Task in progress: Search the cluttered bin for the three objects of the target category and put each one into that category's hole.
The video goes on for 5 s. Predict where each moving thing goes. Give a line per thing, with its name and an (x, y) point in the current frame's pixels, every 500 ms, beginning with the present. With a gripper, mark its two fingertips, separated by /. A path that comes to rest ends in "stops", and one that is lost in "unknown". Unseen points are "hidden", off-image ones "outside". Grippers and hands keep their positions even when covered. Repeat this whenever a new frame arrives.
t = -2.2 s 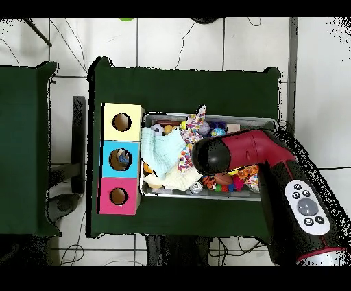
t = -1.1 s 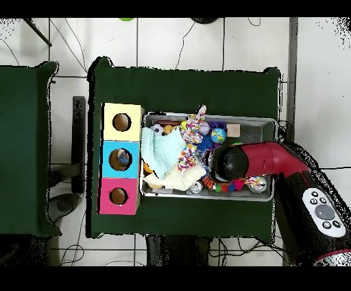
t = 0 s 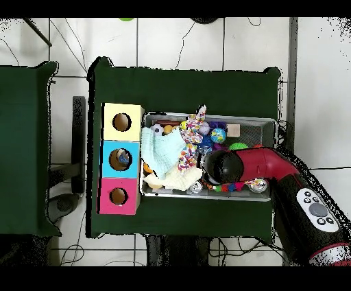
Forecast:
small silver can: (204, 152) (204, 146) (202, 145) (199, 146) (193, 147) (185, 148) (189, 142) (193, 138) (191, 136) (176, 136) (162, 136)
gripper: (204, 160)/(214, 162) (205, 145)/(214, 147) (202, 138)/(212, 140) (202, 138)/(211, 140) (196, 141)/(198, 141) (190, 143)/(191, 143) (199, 137)/(201, 138) (206, 131)/(208, 131) (206, 126)/(208, 127) (193, 123)/(195, 124) (169, 127)/(171, 127)

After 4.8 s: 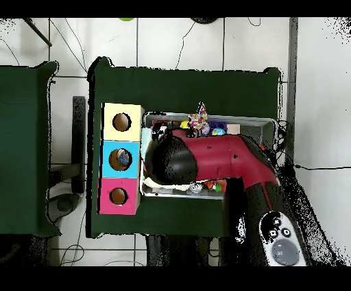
small silver can: (162, 136) hidden hidden hidden hidden hidden (120, 159) stops
gripper: (178, 125)/(180, 125) (152, 134)/(155, 134) (136, 144)/(138, 144) (130, 148)/(132, 148) (126, 149)/(137, 151) (130, 151)/(141, 154) (144, 145)/(155, 150) (175, 135)/(185, 141) (203, 139)/(212, 146) (217, 154)/(225, 161) (214, 171)/(222, 178)

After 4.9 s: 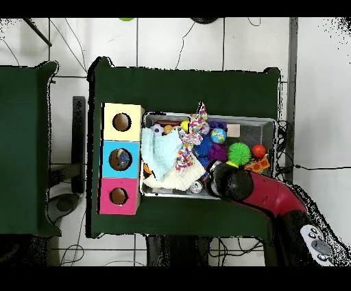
long orange toy brick: (253, 168) (253, 168) (253, 168) (254, 168) (258, 164) (258, 162) hidden hidden (257, 161) stops
green spiky ball: (239, 153) (239, 153) (239, 153) (240, 152) (243, 146) stops
yellow ball: (231, 168) (231, 168) (231, 168) (234, 167) (241, 162) hidden hidden (243, 160) stops
brown toy football: hidden (223, 178) (223, 178) (227, 177) (236, 174) stops
gripper: (216, 167)/(224, 174) (207, 179)/(215, 187) (206, 179)/(214, 186) (206, 183)/(214, 188) (217, 178)/(225, 183) (236, 158)/(246, 162) (254, 147)/(264, 151) (268, 139)/(279, 143) (265, 147)/(275, 152) (259, 160)/(269, 166) (250, 166)/(259, 172)

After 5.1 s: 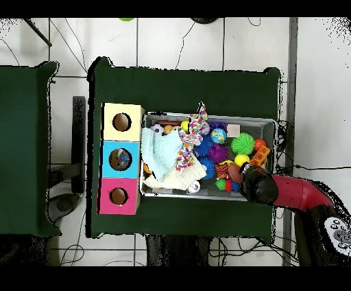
long orange toy brick: (256, 161) (257, 161) (258, 161) (259, 160) (258, 156) (254, 156) (254, 157) (248, 162) (240, 165) (234, 170) (230, 172)
red ball: (260, 144) (260, 144) (260, 143) (260, 142) (256, 132) (254, 131) stops
yellow ball: (242, 161) (244, 158) (245, 157) (245, 156) (242, 161) (240, 160) (240, 160) (236, 159) (228, 161) (222, 165) (218, 167)
brown toy football: (235, 172) (235, 172) (235, 172) (235, 172) (234, 173) (234, 173) (234, 173) (231, 174) (224, 177) (220, 184) (215, 188)
purple spiky ball: (218, 153) (218, 153) (218, 153) (218, 153) (218, 153) (218, 153) (218, 153) (217, 153) (215, 153) (212, 155) (211, 155)
gripper: (250, 167)/(259, 172) (255, 160)/(264, 165) (256, 158)/(265, 163) (257, 156)/(266, 162) (256, 153)/(264, 158) (255, 153)/(262, 157) (255, 154)/(261, 159) (249, 159)/(254, 165) (240, 162)/(244, 167) (234, 167)/(238, 172) (230, 169)/(234, 175)

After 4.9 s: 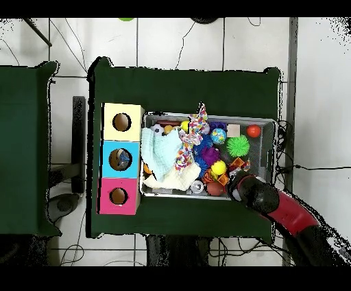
long orange toy brick: (230, 172) (230, 172) (228, 172) (223, 168) (222, 159) (218, 157) (206, 154) (182, 161) (162, 168) (159, 171) (160, 171)
yellow ball: (218, 167) (218, 167) (217, 166) (216, 164) hidden hidden hidden (230, 171) stops
gripper: (230, 169)/(234, 175) (230, 170)/(234, 176) (229, 170)/(233, 176) (224, 167)/(229, 173) (224, 158)/(230, 163) (220, 154)/(226, 159) (204, 150)/(210, 156) (181, 159)/(187, 164) (156, 166)/(162, 171) (158, 170)/(164, 175) (161, 168)/(166, 173)

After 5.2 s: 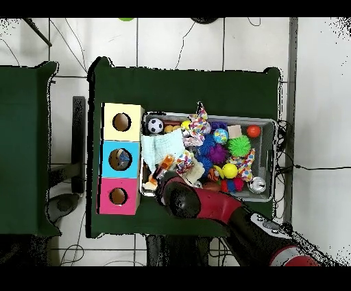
long orange toy brick: (161, 171) (166, 167) (179, 162) (192, 158) (203, 156) (212, 153) (221, 150) (221, 150) (224, 149) (229, 149) (230, 148)
light blue cloth: (162, 150) (165, 146) (170, 144) (178, 143) (187, 146) (194, 146) (199, 142) (199, 142) (200, 141) (202, 141) (203, 141)
cream cloth: (177, 176) (183, 173) (190, 169) hidden hidden (203, 166) (205, 166) stops
colourful dotted cloth: (192, 138) (197, 136) (205, 134) (213, 129) (218, 124) (220, 120) (219, 115) (219, 114) (219, 111) stops
green spiky ball: (239, 146) (241, 147) (246, 148) (250, 149) (251, 149) (252, 149) (253, 149) (253, 149) (253, 149) (253, 149) hidden
red ball: (253, 131) (254, 131) (256, 131) (260, 131) (261, 131) (262, 131) stops
yellow ball: (230, 171) (232, 171) (235, 170) hidden hidden hidden hidden hidden hidden (239, 173) (240, 172)
brown toy football: (212, 188) hidden hidden hidden hidden (220, 189) stops
globe ball: (220, 136) (224, 136) (231, 136) (237, 137) (238, 136) (238, 136) (239, 138) stops
wooden cube: (235, 131) (238, 132) (244, 132) (249, 132) (250, 132) (251, 133) stops
purple spiky ball: (218, 153) (221, 153) (228, 153) (233, 153) (235, 152) (236, 152) hidden hidden hidden hidden hidden
gripper: (162, 167)/(168, 171) (167, 166)/(174, 169) (180, 159)/(187, 162) (193, 154)/(201, 156) (205, 152)/(213, 154) (219, 145)/(227, 147) (223, 144)/(231, 147) (224, 144)/(231, 146) (227, 143)/(237, 146) (231, 143)/(241, 147) (232, 145)/(241, 149)

